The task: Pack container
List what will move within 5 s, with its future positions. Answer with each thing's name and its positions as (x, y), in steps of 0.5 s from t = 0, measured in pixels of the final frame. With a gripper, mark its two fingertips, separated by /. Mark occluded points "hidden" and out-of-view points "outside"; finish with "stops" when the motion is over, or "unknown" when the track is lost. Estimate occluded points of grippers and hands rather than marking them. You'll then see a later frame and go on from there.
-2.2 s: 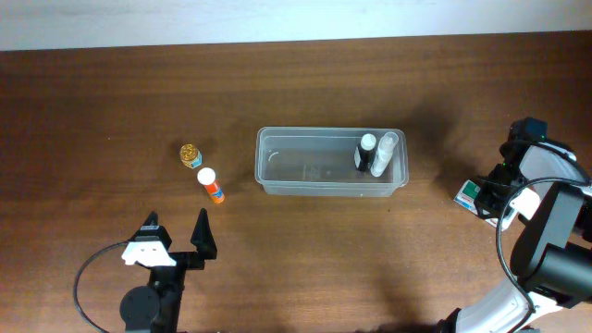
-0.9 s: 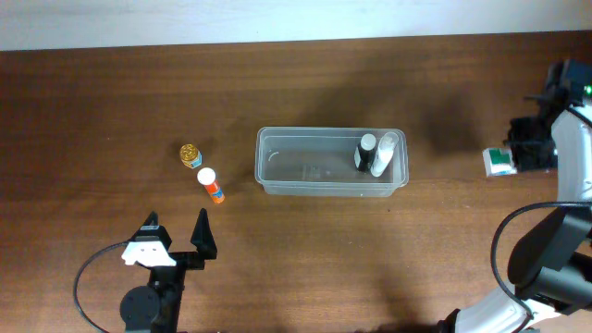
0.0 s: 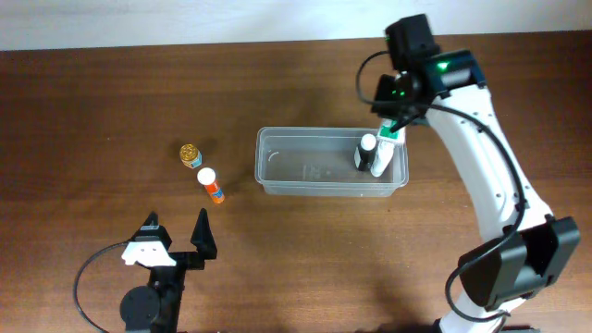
white Panadol box: (393, 125) (359, 133) (346, 148) (333, 163) (324, 173) stops
robot's left gripper: (157, 214)/(202, 211) (157, 214)/(202, 211) (157, 214)/(202, 211) (157, 214)/(202, 211) (157, 214)/(202, 211) (157, 214)/(202, 211) (157, 214)/(202, 211) (157, 214)/(202, 211) (157, 214)/(202, 211) (157, 214)/(202, 211) (153, 200)/(203, 205)
robot's right gripper: (387, 108)/(397, 110) (346, 119)/(358, 117) (336, 125)/(350, 119) (336, 133)/(351, 119) (324, 139)/(358, 106) (302, 154)/(338, 128) (323, 130)/(367, 120) (450, 117)/(503, 128) (503, 125)/(554, 146) stops

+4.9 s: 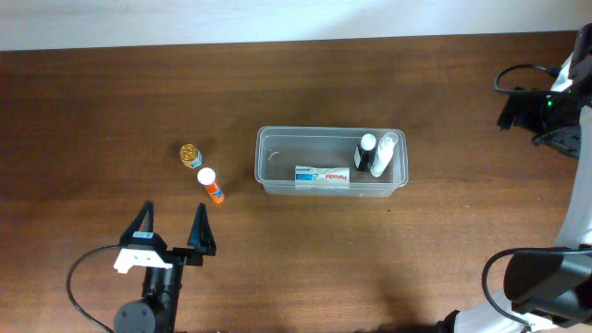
orange tube with white cap: (211, 185) (211, 185) (211, 185) (211, 185) (211, 185) (211, 185) (211, 185) (211, 185) (211, 183) (210, 173) (247, 136)
robot's left gripper: (152, 203)/(201, 205) (159, 186)/(210, 193) (182, 159)/(228, 164) (182, 174)/(226, 169) (183, 174)/(227, 168) (184, 183)/(230, 179) (188, 183)/(232, 179) (200, 183)/(220, 181) (204, 184)/(215, 183) (203, 182)/(214, 181) (216, 116)/(228, 115)

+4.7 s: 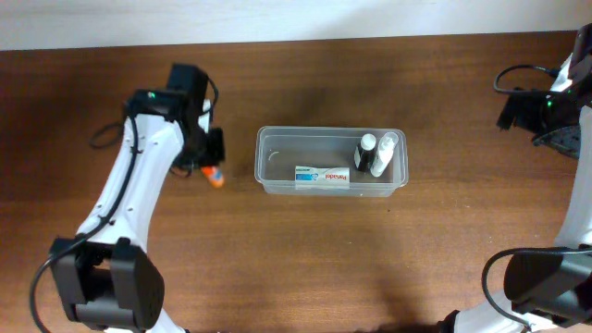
orange tube with white cap: (209, 169) (272, 114) (330, 147) (366, 166) (366, 165) (367, 165) (366, 166) (369, 166) (365, 168) (362, 170) (358, 172)
robot's left gripper: (203, 159)/(214, 158) (265, 106)/(278, 107) (357, 148)/(368, 152) (364, 156)/(374, 160) (364, 157)/(374, 162) (363, 155)/(374, 160) (364, 152)/(378, 158) (374, 147)/(388, 154) (379, 148)/(396, 155) (365, 149)/(381, 157) (314, 145)/(331, 152)

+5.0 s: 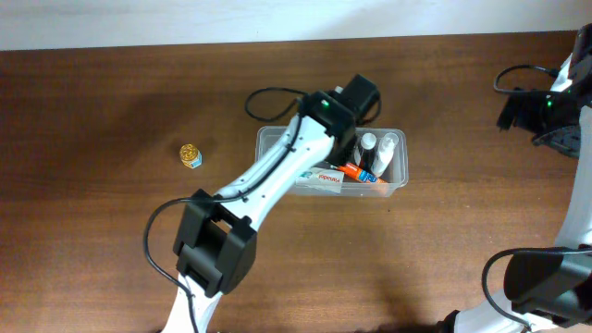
robot's left gripper: (314, 145)/(331, 152) (233, 130)/(257, 132) (185, 130)/(211, 125) (183, 150)/(208, 144) (180, 151)/(205, 145) (177, 161)/(201, 154) (180, 163)/(203, 156) (180, 158)/(203, 151) (180, 159)/(203, 152) (180, 160)/(204, 154) (182, 164)/(205, 158)

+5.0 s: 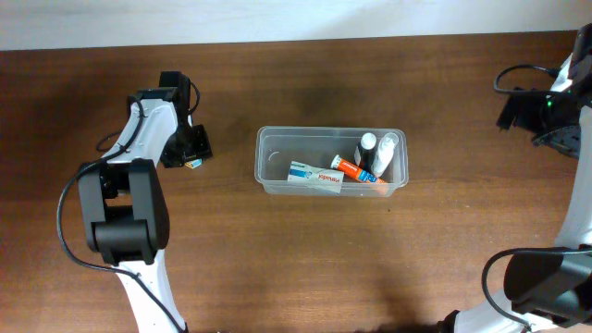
small jar with gold lid: (191, 155) (191, 155) (193, 145) (196, 135) (221, 132) (269, 142) (308, 152) (310, 157) (314, 159) (319, 159) (320, 158)
robot's left gripper: (182, 164)/(205, 158) (185, 162)/(202, 157) (186, 161)/(201, 157) (184, 151)/(200, 148) (224, 118)/(242, 117) (288, 127)/(306, 131) (305, 153)/(321, 158) (308, 157)/(323, 161) (307, 156)/(325, 161) (306, 156)/(324, 162) (306, 119)/(336, 128)

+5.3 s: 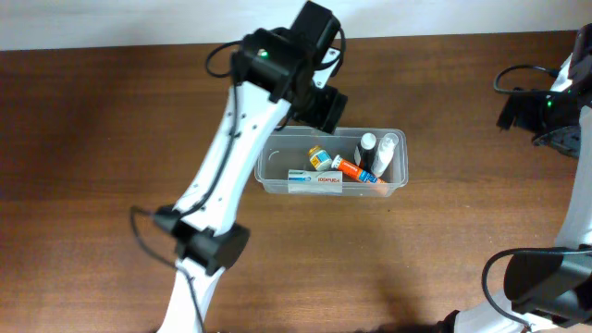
robot's left gripper: (296, 108)/(335, 123) (240, 163)/(288, 183) (220, 204)/(271, 228) (225, 204)/(272, 232) (227, 206)/(268, 235) (197, 215)/(242, 235) (178, 200)/(230, 221) (182, 201)/(232, 220) (182, 207)/(229, 223) stops

